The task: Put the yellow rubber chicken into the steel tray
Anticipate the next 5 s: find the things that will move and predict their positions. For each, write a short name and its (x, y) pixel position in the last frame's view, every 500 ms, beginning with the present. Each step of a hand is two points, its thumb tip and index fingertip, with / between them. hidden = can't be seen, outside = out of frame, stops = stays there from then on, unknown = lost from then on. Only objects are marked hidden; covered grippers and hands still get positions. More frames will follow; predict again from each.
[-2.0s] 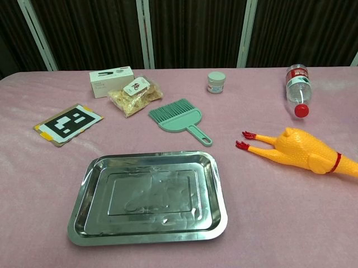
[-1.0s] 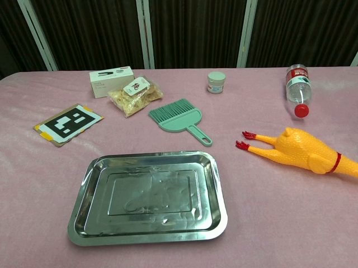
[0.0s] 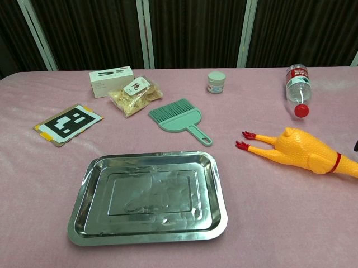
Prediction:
yellow rubber chicken: (317, 156) (316, 155) (315, 154) (313, 150) (309, 142) (309, 125) (301, 117) (274, 122) (262, 124) (263, 125) (269, 122)
left robot hand: outside outside outside outside outside outside (27, 139)/(65, 63) (127, 153)/(170, 74) (185, 156)/(224, 77) (216, 153)/(248, 77) (232, 137)/(248, 94)
right robot hand: (357, 179)/(355, 150) (357, 179)/(354, 161) (357, 178)/(355, 159) (357, 173)/(353, 154) (357, 164)/(352, 145) (357, 151)/(356, 130) (353, 146)/(346, 122) (327, 150)/(314, 125) (315, 152)/(299, 126) (318, 153)/(301, 126) (327, 150)/(309, 123)

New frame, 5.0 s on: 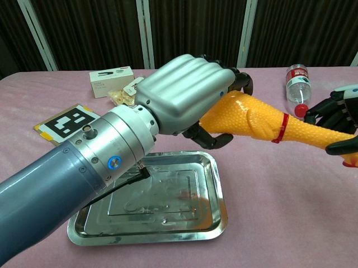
yellow rubber chicken: (269, 122) (272, 117) (270, 117) (272, 114) (274, 112) (276, 112) (277, 112) (277, 109) (277, 110) (280, 110) (280, 110)
left robot hand: (232, 137)/(248, 94) (239, 122)/(253, 88) (237, 125)/(249, 90) (230, 130)/(258, 62) (231, 124)/(254, 74) (236, 118)/(252, 81) (237, 118)/(251, 82) (225, 128)/(254, 53) (230, 121)/(248, 72) (235, 116)/(250, 76) (235, 117)/(248, 77)
right robot hand: (327, 150)/(309, 123) (330, 150)/(311, 123) (328, 147)/(310, 121) (327, 144)/(310, 118) (328, 143)/(312, 117) (331, 143)/(315, 116) (332, 141)/(315, 116) (332, 139)/(315, 113) (332, 141)/(316, 115) stops

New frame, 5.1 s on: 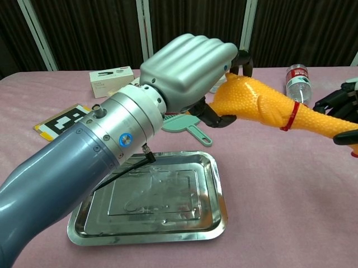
yellow rubber chicken: (280, 110) (276, 109) (270, 114) (246, 129) (202, 153) (159, 171) (145, 179) (144, 176) (149, 166) stops
left robot hand: (235, 117)/(248, 77) (216, 121)/(244, 35) (171, 112)/(197, 25) (99, 107)/(120, 22) (33, 99)/(47, 14) (18, 105)/(31, 27) (17, 108)/(29, 33) (12, 102)/(19, 26) outside outside outside
right robot hand: (335, 140)/(318, 114) (330, 139)/(315, 113) (323, 143)/(309, 117) (298, 155)/(285, 129) (254, 174)/(241, 149) (210, 185)/(200, 161) (194, 188)/(185, 166) (199, 172)/(170, 137) (230, 148)/(196, 103) outside outside

